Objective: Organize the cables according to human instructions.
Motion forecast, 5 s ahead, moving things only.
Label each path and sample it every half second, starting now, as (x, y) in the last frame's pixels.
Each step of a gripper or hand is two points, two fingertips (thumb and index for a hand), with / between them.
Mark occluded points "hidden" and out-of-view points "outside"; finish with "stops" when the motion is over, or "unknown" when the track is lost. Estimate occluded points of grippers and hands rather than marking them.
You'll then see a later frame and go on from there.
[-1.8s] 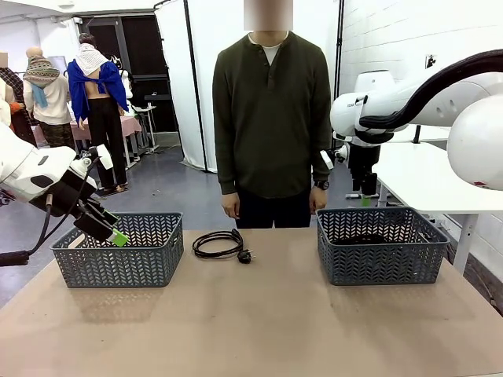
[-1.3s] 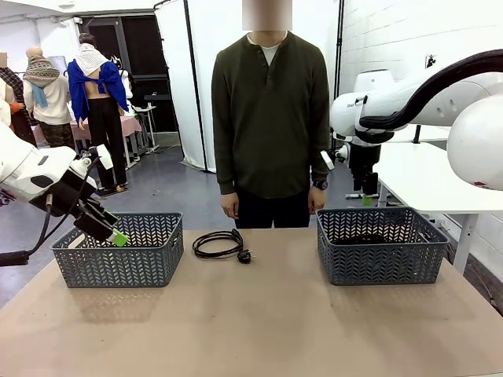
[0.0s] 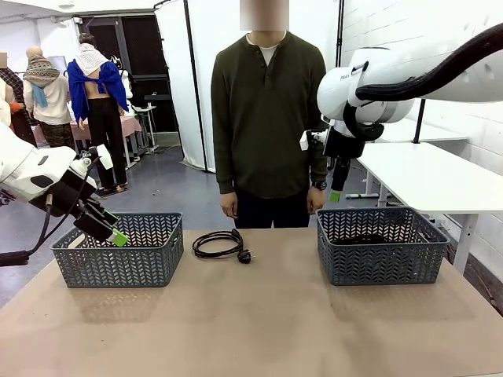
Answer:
hand on the left: (235, 214)/(236, 218) (236, 214)/(236, 218) (233, 215)/(234, 219) (218, 214)/(214, 221) (180, 202)/(167, 209) (180, 204)/(165, 211) stops
hand on the right: (309, 211)/(312, 214) (310, 211)/(313, 214) (310, 211)/(313, 214) (313, 210)/(316, 214) (317, 209)/(321, 214) (328, 208)/(332, 213) (336, 207)/(339, 213) (331, 207)/(333, 213) (321, 209)/(324, 214) (310, 212)/(314, 216) (310, 212)/(314, 216)
robot's left gripper: (124, 242)/(116, 223) (124, 242)/(116, 223) (124, 242)/(116, 223) (124, 242)/(116, 223) (124, 242)/(116, 223) (124, 242)/(116, 223) (124, 242)/(116, 223) (124, 242)/(116, 223) (135, 239)/(125, 221) (166, 231)/(151, 217) (187, 223)/(167, 213)
robot's right gripper: (336, 188)/(331, 202) (326, 203)/(319, 221) (315, 220)/(310, 240) stops

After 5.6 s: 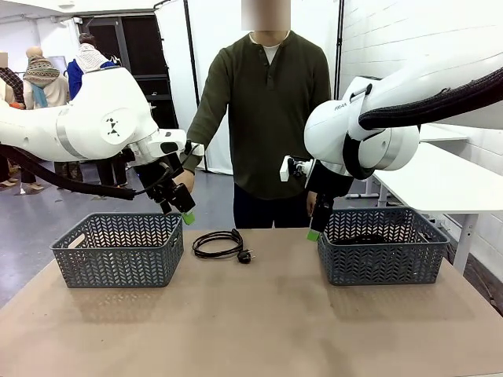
robot's left gripper: (191, 222)/(170, 213) (190, 222)/(170, 213) (199, 218)/(173, 213) (224, 218)/(194, 217) (238, 223)/(209, 222) (240, 222)/(211, 221) (239, 221)/(210, 220) (241, 221)/(212, 220) (248, 227)/(221, 227) (249, 232)/(222, 232) (249, 232)/(223, 232)

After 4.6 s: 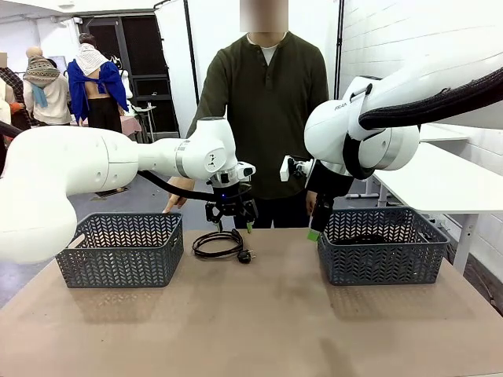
robot's left gripper: (249, 232)/(223, 232) (249, 232)/(223, 232) (249, 232)/(223, 232) (249, 232)/(223, 231) (250, 231)/(224, 230) (250, 235)/(225, 234) (254, 239)/(228, 239) stops

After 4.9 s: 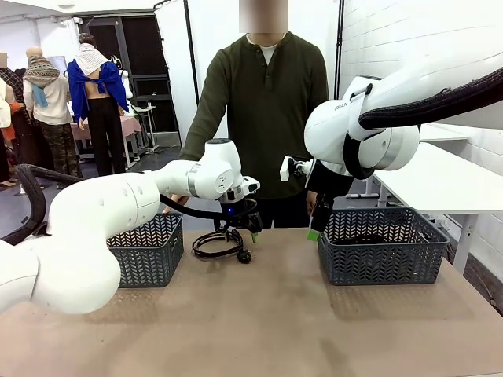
coiled black power cable: (222, 245) (222, 245) (222, 245) (222, 245) (224, 245) (225, 245) (224, 239) (217, 224) (206, 206) (194, 189) (177, 180)
hand on the left: (178, 206)/(163, 213) (178, 206)/(163, 213) (178, 206)/(163, 213) (178, 206)/(163, 213) (178, 206)/(163, 213) (178, 206)/(163, 213) (188, 205)/(177, 212) (213, 207)/(211, 213) (231, 213)/(231, 218) stops
robot's left gripper: (255, 241)/(229, 241) (256, 244)/(230, 244) (255, 249)/(230, 249) (255, 250)/(233, 249) (250, 248)/(241, 248) (247, 248)/(243, 248) (247, 242)/(242, 242) (243, 225)/(239, 225) (234, 208)/(229, 207) (222, 191)/(217, 191) (204, 179)/(199, 178)

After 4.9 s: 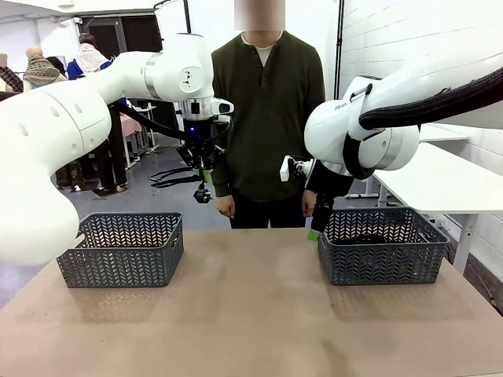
coiled black power cable: (181, 180) (161, 178) (146, 182) (127, 208) (114, 226) (113, 230) (114, 231) (114, 231) (117, 229) (123, 244) (126, 258)
robot's left gripper: (207, 180)/(202, 180) (188, 179)/(183, 178) (174, 183)/(169, 182) (158, 202)/(153, 202) (141, 225)/(135, 225) (141, 222)/(135, 223) (141, 224)/(136, 224) (141, 222)/(136, 223) (142, 221)/(137, 222) (143, 221)/(137, 222) (151, 216)/(132, 218)

